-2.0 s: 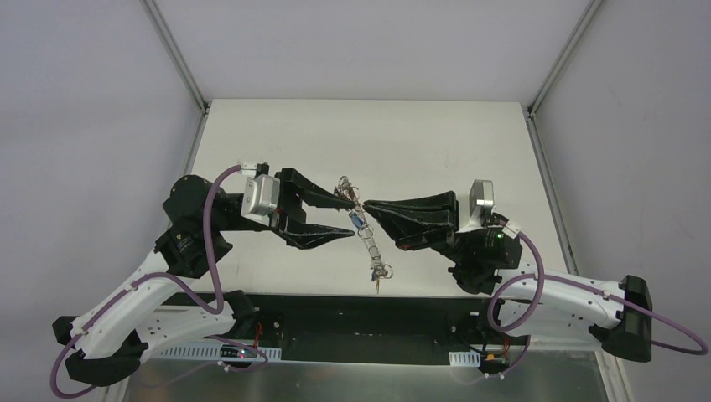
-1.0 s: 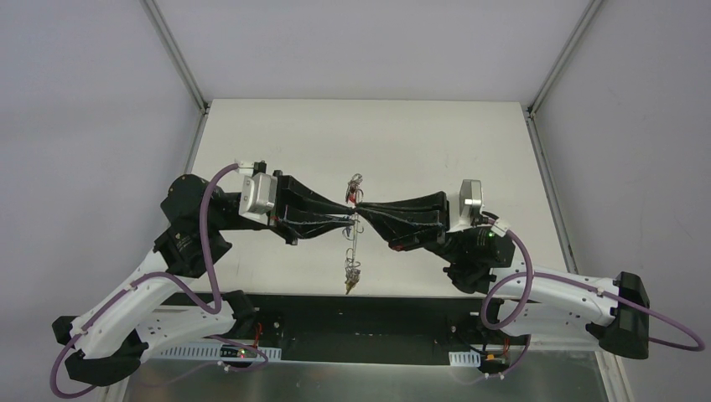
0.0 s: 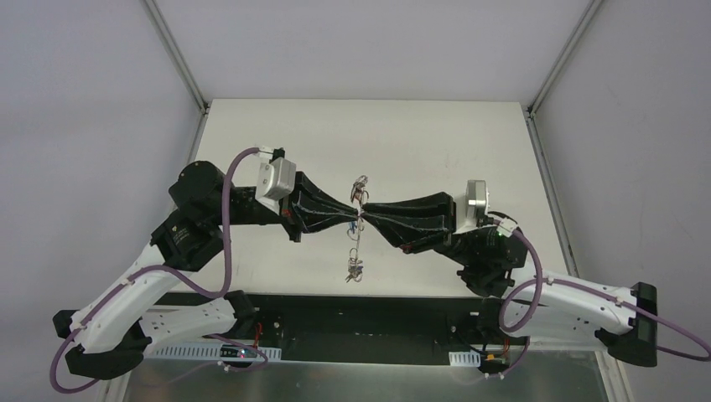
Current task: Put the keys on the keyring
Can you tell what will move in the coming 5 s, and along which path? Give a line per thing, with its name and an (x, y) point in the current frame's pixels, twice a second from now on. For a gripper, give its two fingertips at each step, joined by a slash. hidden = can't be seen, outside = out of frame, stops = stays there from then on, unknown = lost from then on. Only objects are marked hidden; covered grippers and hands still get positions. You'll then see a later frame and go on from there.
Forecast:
large metal keyring with keys: (357, 229) (356, 248) (360, 264) (352, 266) (353, 267) (351, 269) (351, 269) (350, 270) (354, 267) (360, 254) (363, 249)
blue-headed key: (352, 227) (348, 240) (365, 304) (352, 309) (358, 310) (356, 312) (357, 311) (357, 310) (358, 309) (365, 296) (359, 237)
robot's left gripper: (359, 212)/(359, 214) (359, 229)/(359, 230) (359, 245)/(359, 246) (355, 251)/(354, 252) (354, 253)/(354, 254) (353, 253)/(353, 254) (352, 254)/(352, 255) (350, 256)/(350, 257) (341, 244)/(340, 254) (351, 229)/(350, 243) (360, 224)/(360, 235)
robot's right gripper: (364, 212)/(365, 205) (378, 235)/(382, 214) (371, 260)/(372, 242) (365, 255)/(366, 238) (355, 252)/(355, 238) (352, 251)/(352, 238) (349, 248)/(349, 245) (348, 249)/(348, 249) (358, 248)/(358, 247) (364, 229)/(364, 229) (369, 224)/(369, 224)

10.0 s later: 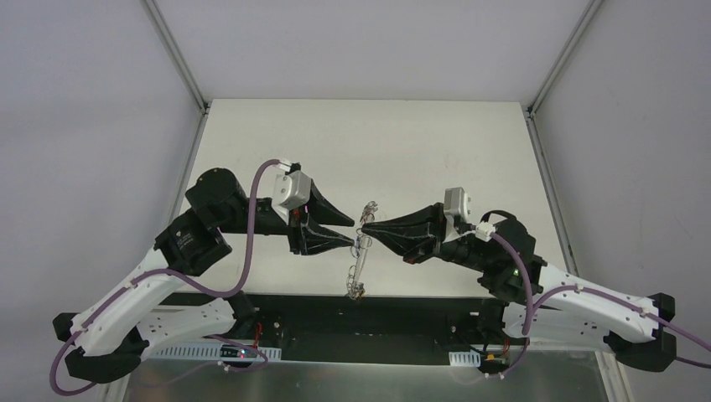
large metal keyring with keys: (362, 251) (373, 254) (380, 257) (385, 261) (387, 269) (385, 275) (387, 275) (392, 273) (384, 276) (369, 261) (371, 227)
blue-headed key: (359, 241) (362, 276) (365, 294) (376, 278) (384, 262) (380, 268) (382, 269) (389, 266) (405, 285) (401, 276) (361, 261)
robot's left gripper: (356, 224)/(356, 240) (353, 215)/(357, 233) (358, 219)/(366, 242) (375, 224)/(379, 246) (391, 224)/(387, 243) (390, 225)/(378, 244) (377, 239)/(371, 247) (369, 250)/(367, 252) (368, 253)/(366, 255) (369, 242)/(369, 245) (377, 208)/(378, 209)
robot's right gripper: (363, 226)/(364, 225) (379, 227)/(379, 227) (388, 233)/(388, 233) (393, 238)/(393, 238) (391, 245)/(390, 245) (381, 249)/(381, 249) (385, 245)/(385, 245) (390, 236)/(390, 236) (414, 231)/(416, 224) (426, 221)/(435, 208) (419, 204)/(435, 198)

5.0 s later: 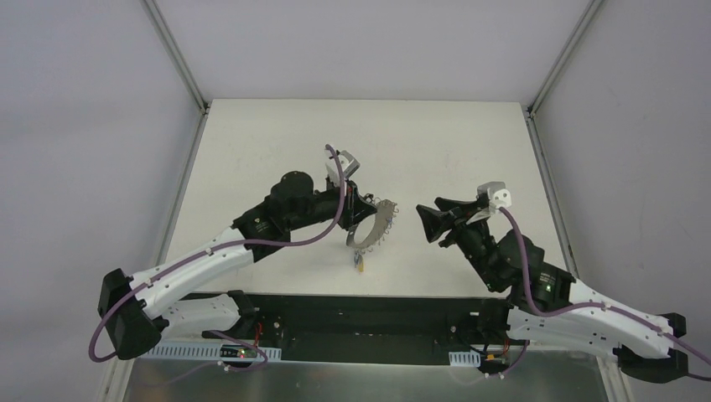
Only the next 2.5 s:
large metal keyring with keys: (371, 224) (355, 211) (342, 206) (332, 216) stops
blue-headed key: (358, 260) (355, 242) (347, 230) (330, 229) stops
robot's left gripper: (375, 205)/(377, 206) (358, 185)/(360, 185) (346, 190)/(352, 190) (340, 182)/(357, 185) (311, 169)/(343, 177) (276, 177)/(311, 186)
robot's right gripper: (418, 205)/(435, 198) (409, 215)/(427, 211) (411, 217)/(432, 214) (399, 227)/(433, 219) (396, 204)/(435, 202) (403, 180)/(443, 183)

